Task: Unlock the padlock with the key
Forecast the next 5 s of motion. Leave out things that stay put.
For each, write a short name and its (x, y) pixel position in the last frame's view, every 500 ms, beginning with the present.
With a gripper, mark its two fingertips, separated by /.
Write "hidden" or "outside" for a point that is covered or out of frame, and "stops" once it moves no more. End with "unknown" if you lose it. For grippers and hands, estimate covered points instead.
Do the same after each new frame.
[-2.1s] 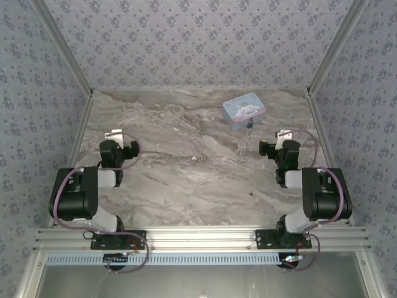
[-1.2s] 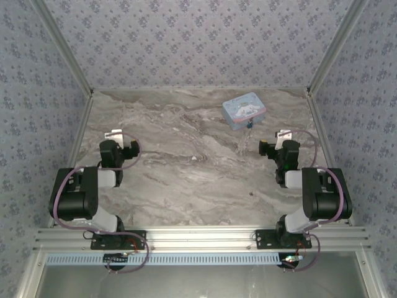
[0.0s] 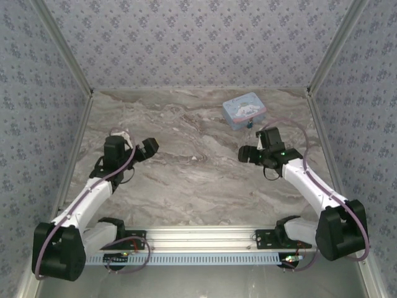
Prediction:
small metal key: (251, 194) (251, 194) (251, 194) (251, 194) (250, 195) (247, 196) (247, 196) (247, 196) (246, 196) (243, 193) (231, 173)
robot's left gripper: (140, 150)/(155, 142) (160, 154)/(176, 149) (165, 150)/(180, 144) (164, 150)/(180, 144) (164, 150)/(180, 144) (164, 150)/(180, 144) (163, 151)/(179, 145) (162, 151)/(179, 145) (162, 151)/(179, 145) (162, 152)/(178, 146) (167, 143)/(182, 141)
robot's right gripper: (242, 154)/(260, 157) (247, 185)/(260, 187) (249, 191)/(257, 192) (249, 193)/(256, 194) (250, 192)/(254, 193) (246, 190)/(252, 191) (239, 187)/(245, 188) (242, 191)/(249, 191) (245, 192)/(247, 192) (246, 191)/(246, 191) (236, 167)/(236, 167)

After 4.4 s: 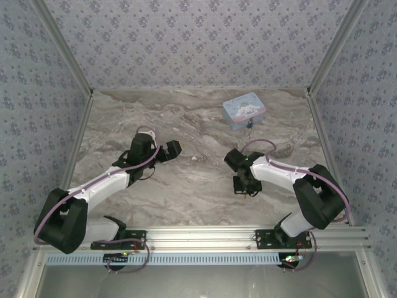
small metal key: (245, 196) (233, 176) (221, 156) (215, 147) (214, 147) (214, 147) (214, 148) (215, 150) (219, 151) (224, 150) (220, 153)
robot's left gripper: (162, 152)/(179, 146) (163, 147)/(179, 143) (195, 141)/(206, 150) (208, 148)/(214, 154) (212, 151)/(214, 154) (206, 148)/(212, 153) (208, 150)/(213, 157) (211, 155)/(211, 155) (210, 152)/(210, 152) (211, 154)/(211, 154) (212, 155)/(212, 155)
robot's right gripper: (246, 192)/(246, 192) (239, 177)/(240, 177) (225, 145)/(225, 145) (215, 145)/(215, 145) (215, 146)/(215, 145) (216, 146)/(216, 145) (216, 147)/(216, 147) (215, 149)/(215, 148) (218, 149)/(226, 148) (225, 150)/(230, 156) (219, 154)/(222, 159)

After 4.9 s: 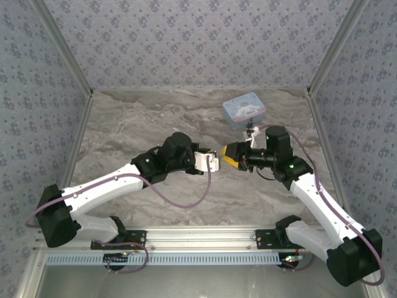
small metal key: (220, 153) (221, 151) (221, 149) (221, 146) (216, 138) (211, 131) (210, 128) (210, 126) (211, 124) (210, 125) (206, 128)
robot's left gripper: (212, 155)/(212, 155) (212, 155)/(212, 155) (208, 144)/(211, 159) (179, 122)/(197, 132) (191, 120)/(194, 111) (200, 119)/(202, 113) (206, 117)/(207, 115) (208, 117)/(209, 116) (209, 118)/(210, 116) (210, 119)/(210, 118) (209, 122)/(209, 122)
robot's right gripper: (221, 153)/(224, 158) (218, 155)/(219, 157) (221, 154)/(221, 154) (224, 143)/(224, 143) (219, 131)/(219, 131) (215, 130)/(215, 130) (214, 127)/(214, 126) (214, 126)/(214, 126) (214, 125)/(214, 125) (214, 124)/(214, 124) (213, 129)/(216, 129)

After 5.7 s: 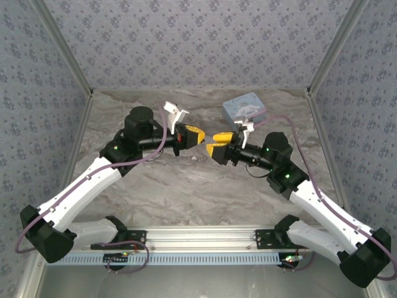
small metal key: (203, 141) (203, 141) (203, 141) (202, 141) (205, 141) (214, 143) (221, 147) (222, 149) stops
light blue tin box: (244, 111) (244, 111) (244, 111) (244, 111) (244, 111) (244, 111) (244, 111) (244, 111) (244, 111) (244, 112) (239, 117)
small blue padlock: hidden (250, 124) (250, 124) (250, 124) (250, 124) (250, 124) (250, 124) (250, 124) (250, 124) (249, 125) (244, 131)
robot's left gripper: (204, 134)/(204, 134) (204, 135)/(204, 135) (204, 135)/(204, 135) (205, 135)/(205, 135) (201, 129)/(206, 135) (183, 115)/(199, 114) (201, 114)/(218, 109) (220, 112)/(237, 107) (221, 121)/(236, 115) (221, 121)/(236, 117) (216, 127)/(231, 123)
robot's right gripper: (207, 146)/(214, 138) (205, 145)/(209, 139) (203, 143)/(206, 140) (202, 143)/(204, 142) (204, 144)/(205, 144) (218, 147)/(218, 147) (223, 152)/(224, 152) stops

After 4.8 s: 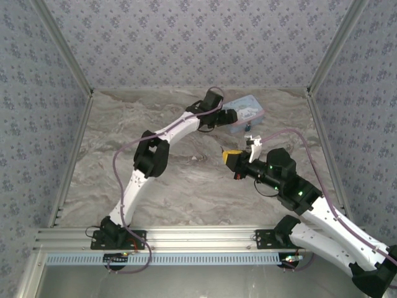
light blue tin box: (242, 114) (233, 125) (216, 135) (197, 146) (194, 139) (193, 135) (193, 135) (194, 135) (195, 135) (199, 140) (200, 146)
small blue padlock: (247, 127) (238, 138) (218, 150) (198, 162) (189, 153) (184, 148) (184, 148) (184, 148) (186, 148) (190, 153) (192, 160)
robot's left gripper: (219, 123)/(234, 120) (208, 134)/(223, 131) (189, 148)/(204, 144) (166, 155)/(182, 150) (158, 143)/(174, 137) (158, 134)/(175, 129) (172, 125)/(190, 124) (180, 128)/(197, 130) (182, 130)/(200, 134) (184, 132)/(201, 136) (188, 142)/(206, 147)

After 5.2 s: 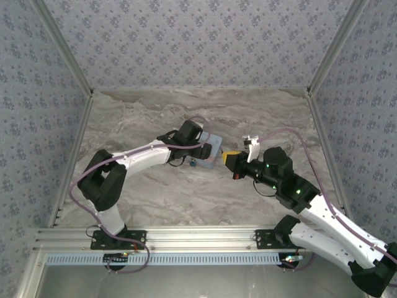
light blue tin box: (200, 148) (200, 148) (200, 148) (200, 148) (200, 145) (200, 142) (200, 141) stops
robot's left gripper: (187, 144)/(206, 149) (176, 148)/(195, 151) (184, 168)/(198, 169) (182, 161)/(195, 161) (181, 150)/(193, 150) (179, 156)/(191, 156) (184, 152)/(195, 152) (189, 152)/(198, 153) (192, 154)/(200, 154) stops

